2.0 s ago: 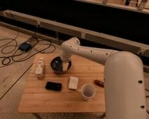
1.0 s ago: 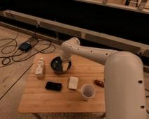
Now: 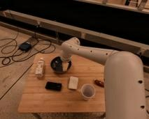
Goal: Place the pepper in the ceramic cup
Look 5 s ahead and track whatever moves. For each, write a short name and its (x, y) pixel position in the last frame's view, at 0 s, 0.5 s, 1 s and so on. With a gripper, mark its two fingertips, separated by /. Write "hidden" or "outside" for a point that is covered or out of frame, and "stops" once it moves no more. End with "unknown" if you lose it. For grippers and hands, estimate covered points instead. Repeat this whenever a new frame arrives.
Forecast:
robot's right gripper: (63, 71)/(59, 59) (65, 71)/(60, 58) (77, 71)/(74, 60) (85, 75)/(85, 63) (87, 81)/(89, 69) (91, 87)/(94, 74) (94, 86)/(97, 74) (96, 86)/(99, 74) (97, 87)/(100, 75) (97, 87)/(100, 78) (99, 84)/(99, 82)

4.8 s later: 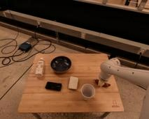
dark red pepper: (102, 84) (103, 81) (101, 74) (95, 71) (89, 67) (85, 70) (82, 74) (83, 78) (83, 81) (82, 83) (84, 85)
robot's right gripper: (98, 86)/(99, 81) (99, 82)/(100, 81) (98, 76)/(98, 75) (92, 69)/(92, 68) (86, 67)/(86, 66) (82, 71)/(82, 70) (79, 75)/(79, 74) (80, 79)/(80, 78) (80, 81)/(80, 80) (79, 83)/(79, 82) (80, 86)/(81, 85)

